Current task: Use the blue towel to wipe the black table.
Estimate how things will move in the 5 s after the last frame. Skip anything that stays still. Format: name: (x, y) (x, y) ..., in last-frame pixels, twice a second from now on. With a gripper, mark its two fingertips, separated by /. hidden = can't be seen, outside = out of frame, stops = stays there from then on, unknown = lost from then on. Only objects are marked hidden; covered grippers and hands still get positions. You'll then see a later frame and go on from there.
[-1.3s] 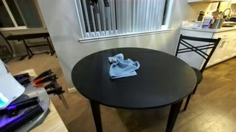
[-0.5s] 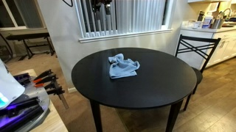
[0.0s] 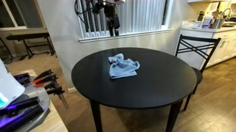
blue towel: (123, 67) (123, 67) (123, 67) (123, 67) (123, 67) (123, 67) (124, 66) (126, 65) (135, 69) (143, 74) (137, 73)
gripper: (117, 36)/(113, 37) (122, 48)/(120, 46) (125, 51)/(124, 48) (125, 51)/(124, 49) (120, 58)/(121, 55) (119, 63)/(121, 59) (121, 63)/(122, 60) (124, 61)/(124, 60) (136, 64)/(136, 63) (144, 69)/(145, 67) (135, 67)/(135, 66)

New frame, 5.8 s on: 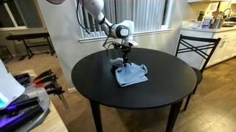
blue towel: (129, 72) (129, 72) (129, 73) (123, 73) (116, 73) (104, 69) (102, 64) (112, 61) (128, 62) (148, 73) (146, 76)
gripper: (125, 67)/(124, 66) (125, 67)/(124, 66) (125, 68)/(124, 67) (122, 69)/(122, 68) (110, 68)/(110, 68) (99, 65)/(98, 64) (97, 60)/(97, 60) (108, 58)/(108, 57) (125, 58)/(125, 57) (147, 67)/(147, 65) (147, 73)/(148, 72)

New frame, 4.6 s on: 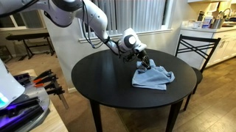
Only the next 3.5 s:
blue towel: (152, 76) (144, 77) (134, 75) (118, 69) (109, 66) stops
gripper: (150, 69)/(151, 68) (144, 72)/(145, 71) (129, 69)/(129, 68) (111, 64)/(111, 63) (105, 62)/(105, 61) (105, 64)/(105, 61) (105, 60)/(107, 56) (105, 55)/(108, 51)

